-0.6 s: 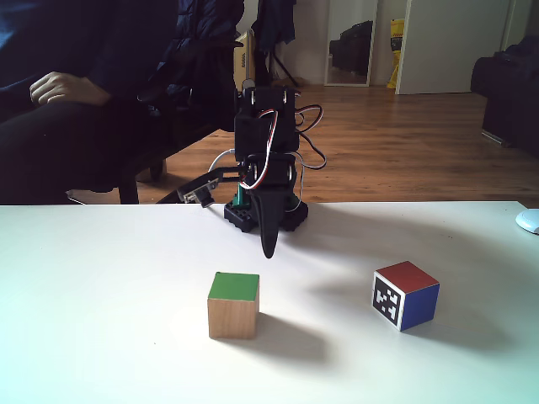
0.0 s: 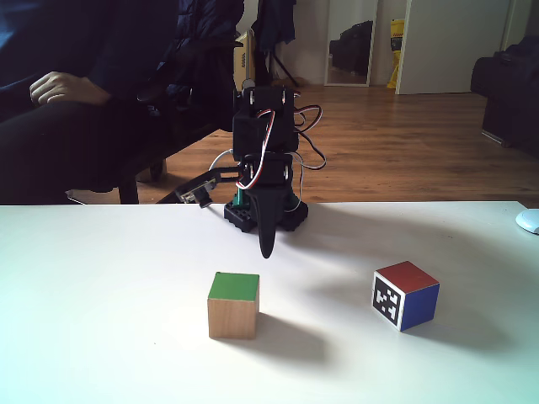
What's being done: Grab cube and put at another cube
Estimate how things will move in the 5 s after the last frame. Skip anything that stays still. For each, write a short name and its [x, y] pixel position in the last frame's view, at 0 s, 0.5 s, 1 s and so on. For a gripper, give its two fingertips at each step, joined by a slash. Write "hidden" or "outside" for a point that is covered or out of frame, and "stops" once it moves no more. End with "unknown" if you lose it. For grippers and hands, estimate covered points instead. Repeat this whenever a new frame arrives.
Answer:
wooden cube with green top: [233, 305] [233, 305] [233, 305] [232, 306] [231, 309] [229, 312] [230, 310] [267, 276] [340, 227] [380, 233] [404, 246]
gripper: [267, 259]/[267, 259] [268, 251]/[268, 250] [261, 263]/[258, 276] [253, 284]/[249, 311] [234, 294]/[219, 327] [234, 311]/[221, 346] [232, 321]/[222, 344] [269, 274]/[266, 292] [335, 225]/[347, 238] [375, 236]/[393, 254] [393, 242]/[413, 263]

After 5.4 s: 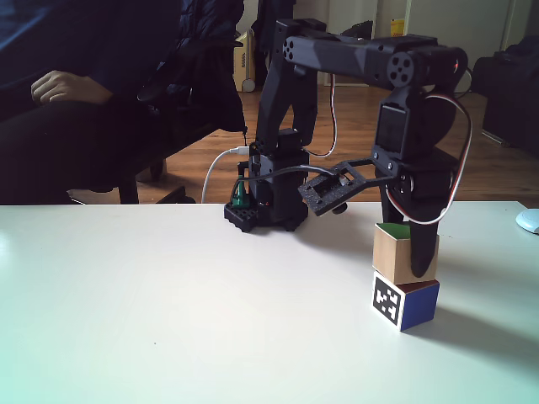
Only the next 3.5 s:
gripper: [395, 250]/[414, 272] [392, 253]/[417, 285] [399, 223]/[428, 256] [338, 150]/[340, 146] [305, 199]/[305, 199] [288, 253]/[288, 253] [284, 258]/[284, 258] unknown

